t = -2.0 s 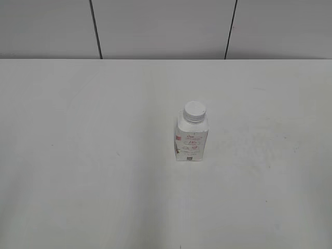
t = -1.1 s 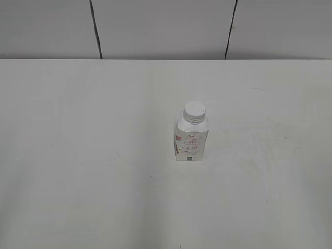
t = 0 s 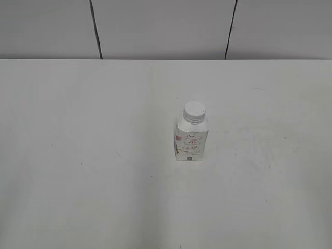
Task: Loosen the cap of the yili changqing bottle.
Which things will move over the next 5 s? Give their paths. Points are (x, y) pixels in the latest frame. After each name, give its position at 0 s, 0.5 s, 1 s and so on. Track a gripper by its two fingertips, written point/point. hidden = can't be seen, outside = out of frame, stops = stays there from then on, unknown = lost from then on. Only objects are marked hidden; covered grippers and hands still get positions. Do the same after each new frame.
robot's left gripper: outside outside outside outside outside outside outside outside (3, 64)/(27, 70) (64, 94)/(79, 106) (99, 118)/(105, 135)

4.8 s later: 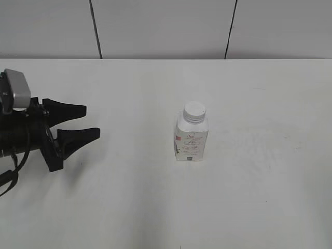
robot's left gripper: (89, 116)/(98, 132) (125, 118)/(131, 136) (158, 116)/(163, 135) (177, 120)/(183, 140) (186, 124)/(192, 144) (187, 125)/(191, 138) (187, 125)/(191, 138) (187, 125)/(191, 139) stops
robot's right gripper: outside outside outside outside outside outside outside outside outside (258, 82)/(291, 79) (194, 85)/(225, 84)

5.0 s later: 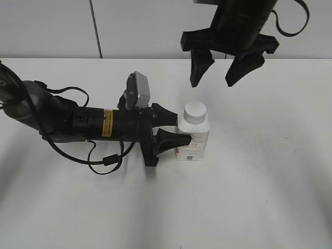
white bottle cap: (195, 110) (195, 110) (195, 110) (195, 110) (195, 110) (193, 92) (199, 76) (204, 74) (253, 111) (272, 136) (259, 139)
robot's right gripper: (194, 85)/(225, 84) (182, 104)/(212, 103) (184, 113)/(208, 112) (186, 113)/(204, 110) (195, 119)/(195, 105) (190, 106)/(189, 92) (190, 80)/(203, 71) (193, 74)/(213, 72) (248, 104)/(268, 102) (262, 138)/(281, 137) (248, 140)/(266, 139)

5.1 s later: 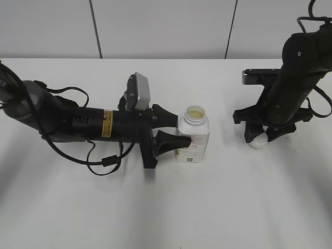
robot's left gripper: (188, 129)/(191, 143) (187, 128)/(191, 149) (173, 125)/(177, 147) (140, 99)/(150, 115) (61, 62)/(82, 76) (26, 73)/(48, 84) outside/(9, 75) outside/(2, 68) outside outside outside
robot's right gripper: (248, 140)/(266, 139) (243, 142)/(270, 140) (247, 135)/(274, 134) (254, 110)/(283, 108) (263, 83)/(293, 80) (276, 51)/(309, 47) (320, 33)/outside outside outside outside outside

